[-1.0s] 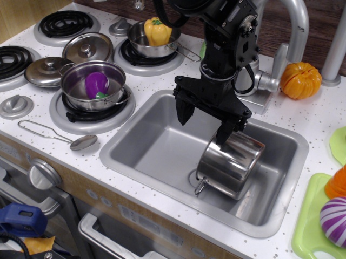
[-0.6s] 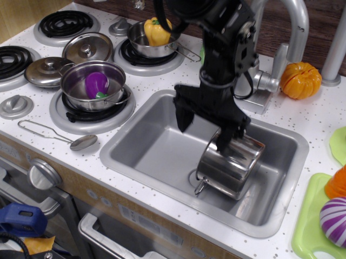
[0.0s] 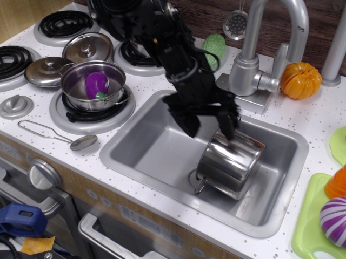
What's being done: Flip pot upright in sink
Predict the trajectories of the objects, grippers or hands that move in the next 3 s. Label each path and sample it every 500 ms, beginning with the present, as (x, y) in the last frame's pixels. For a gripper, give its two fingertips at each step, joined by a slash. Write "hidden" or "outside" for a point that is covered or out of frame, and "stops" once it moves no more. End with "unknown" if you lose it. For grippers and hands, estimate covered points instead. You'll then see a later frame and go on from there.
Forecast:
tall stainless steel pot: (230, 163) (231, 164) (237, 165) (247, 166) (252, 170) (243, 168) (232, 165)
black robot gripper: (192, 137)/(230, 139) (202, 136)/(236, 131) (221, 146)/(253, 135) (240, 152)/(273, 139) (259, 151)/(272, 144) (258, 152)/(269, 149) (258, 152)/(268, 154)

